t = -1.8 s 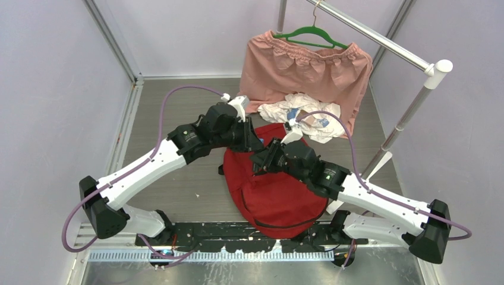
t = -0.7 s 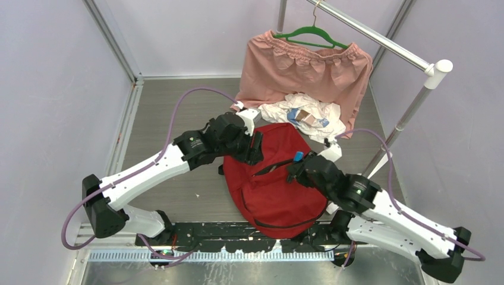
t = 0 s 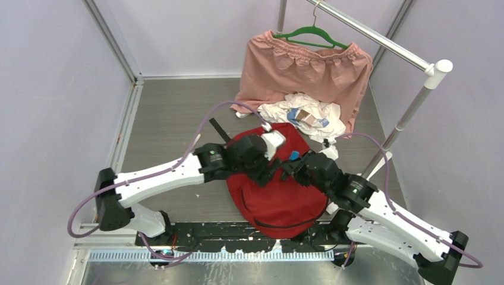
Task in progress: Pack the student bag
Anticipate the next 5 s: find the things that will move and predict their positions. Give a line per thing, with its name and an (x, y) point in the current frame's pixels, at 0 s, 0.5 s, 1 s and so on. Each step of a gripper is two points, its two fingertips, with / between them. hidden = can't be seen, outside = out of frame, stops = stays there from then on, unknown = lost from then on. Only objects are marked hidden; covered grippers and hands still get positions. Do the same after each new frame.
marker with blue cap: (289, 165) (312, 165) (312, 165) (301, 166) hidden hidden hidden (306, 168) (291, 169) (276, 170) (270, 166)
robot's left gripper: (259, 164)/(271, 176) (261, 166)/(272, 179) (259, 158)/(271, 172) (260, 156)/(273, 171) (266, 163)/(276, 174) (271, 162)/(277, 168) (261, 156)/(273, 167) (263, 156)/(277, 168) (266, 160)/(268, 162) (266, 155)/(266, 155) (263, 160)/(263, 160)
robot's right gripper: (283, 165)/(285, 168) (304, 164)/(307, 166) (304, 164)/(307, 166) (301, 164)/(304, 166) (281, 178)/(284, 180) (281, 175)/(284, 177) (292, 168)/(295, 169) (299, 169)/(302, 171) (289, 171)/(291, 172) (268, 172)/(271, 174) (268, 151)/(277, 159)

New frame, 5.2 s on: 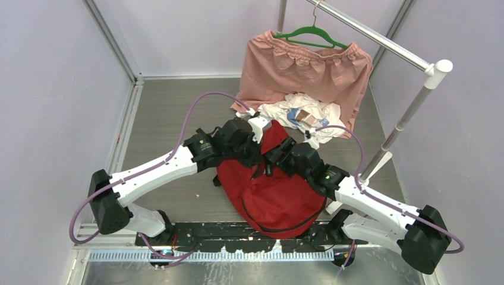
white marker with yellow cap: hidden hidden (192, 146) hidden (193, 146) (200, 147) (220, 152) (240, 157) (260, 161) (283, 182) (287, 189)
robot's left gripper: (261, 160)/(262, 160) (257, 156)/(262, 159) (224, 135)/(238, 139) (197, 141)/(218, 145) (186, 145)/(202, 143) (195, 147)/(196, 147) (225, 140)/(225, 140) (243, 154)/(244, 155) (245, 157)/(249, 158) (247, 158)/(259, 165) (259, 163)/(267, 171)
robot's right gripper: (265, 153)/(276, 162) (277, 160)/(281, 164) (261, 161)/(261, 161) (285, 162)/(289, 164) (291, 169)/(298, 171) (291, 169)/(298, 171) (274, 154)/(286, 157) (243, 139)/(254, 144) (247, 138)/(249, 139) (285, 160)/(287, 162) (288, 170)/(290, 171)

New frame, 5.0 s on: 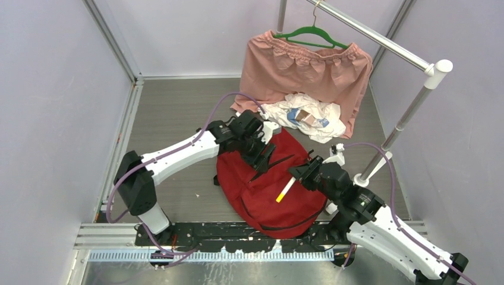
white marker with yellow cap: (287, 189) (274, 183) (272, 169) (271, 166) (270, 164) (264, 165) (262, 169) (265, 168) (268, 167) hidden hidden
robot's left gripper: (259, 163)/(267, 170) (262, 159)/(262, 160) (263, 160)/(264, 160) (264, 163)/(264, 163) (266, 162)/(266, 162) (262, 165)/(262, 165) (262, 165)/(262, 166) (259, 162)/(264, 166) (240, 157)/(251, 163) (215, 174)/(228, 174) (217, 174)/(230, 174)
robot's right gripper: (288, 170)/(290, 171) (274, 166)/(276, 168) (278, 152)/(280, 154) (279, 150)/(281, 152) (284, 148)/(286, 150) (270, 147)/(272, 149) (275, 147)/(277, 149) (269, 150)/(275, 157) (276, 149)/(287, 154) (249, 164)/(262, 164) (251, 167)/(260, 167)

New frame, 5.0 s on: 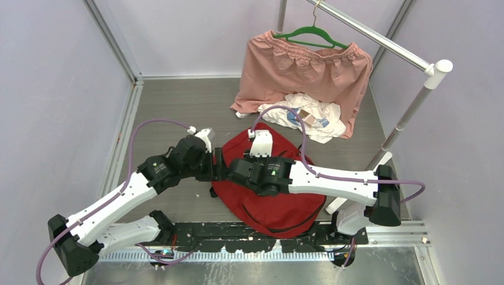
robot's left gripper: (217, 174)/(230, 174) (224, 178)/(237, 176) (237, 172)/(238, 172) (232, 171)/(232, 171) (230, 172)/(231, 172) (234, 173)/(243, 174) (238, 180)/(248, 181) (240, 184)/(246, 184) (243, 182)/(243, 182) (240, 181)/(241, 181) (236, 180)/(237, 180)
robot's right gripper: (251, 167)/(259, 167) (253, 170)/(253, 170) (256, 171)/(256, 171) (270, 159)/(270, 159) (277, 153)/(277, 153) (251, 174)/(260, 172) (251, 172)/(260, 170) (253, 171)/(263, 169) (251, 175)/(252, 175) (254, 170)/(254, 170) (262, 167)/(262, 167)

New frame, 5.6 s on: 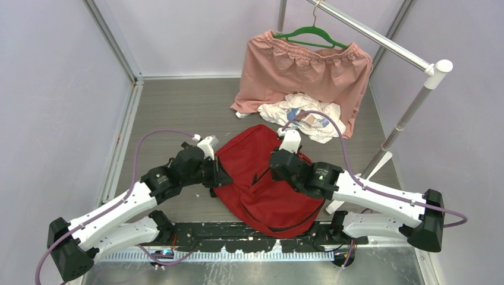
robot's left gripper: (232, 179)/(232, 179) (232, 178)/(232, 178) (232, 178)/(232, 178) (232, 178)/(232, 178) (232, 177)/(233, 177) (232, 177)/(233, 177) (232, 177)/(233, 177) (233, 176)/(233, 176) (233, 176)/(233, 176) (233, 176)/(234, 176) (228, 179)/(246, 178)
robot's right gripper: (272, 165)/(272, 165) (272, 163)/(272, 163) (254, 173)/(264, 171) (251, 174)/(263, 172) (254, 172)/(266, 170) (257, 169)/(269, 168) (258, 169)/(270, 167) (256, 171)/(268, 169) (252, 176)/(264, 173) (250, 179)/(259, 177) (253, 176)/(253, 176)

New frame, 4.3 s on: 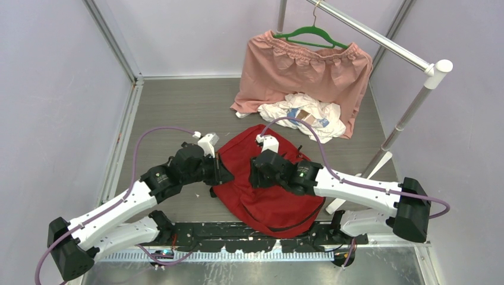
robot's left gripper: (233, 176)/(233, 176) (227, 177)/(245, 177) (233, 180)/(248, 178) (241, 179)/(242, 179) (235, 179)/(235, 179) (231, 175)/(231, 175) (230, 174)/(230, 174) (222, 179)/(222, 179) (230, 174)/(247, 182) (247, 180)/(264, 190) (254, 171)/(269, 181)
robot's right gripper: (250, 179)/(260, 177) (253, 177)/(253, 177) (253, 175)/(253, 175) (256, 172)/(256, 172) (264, 168)/(264, 168) (267, 161)/(267, 161) (270, 157)/(270, 157) (278, 153)/(278, 153) (269, 157)/(269, 157) stops

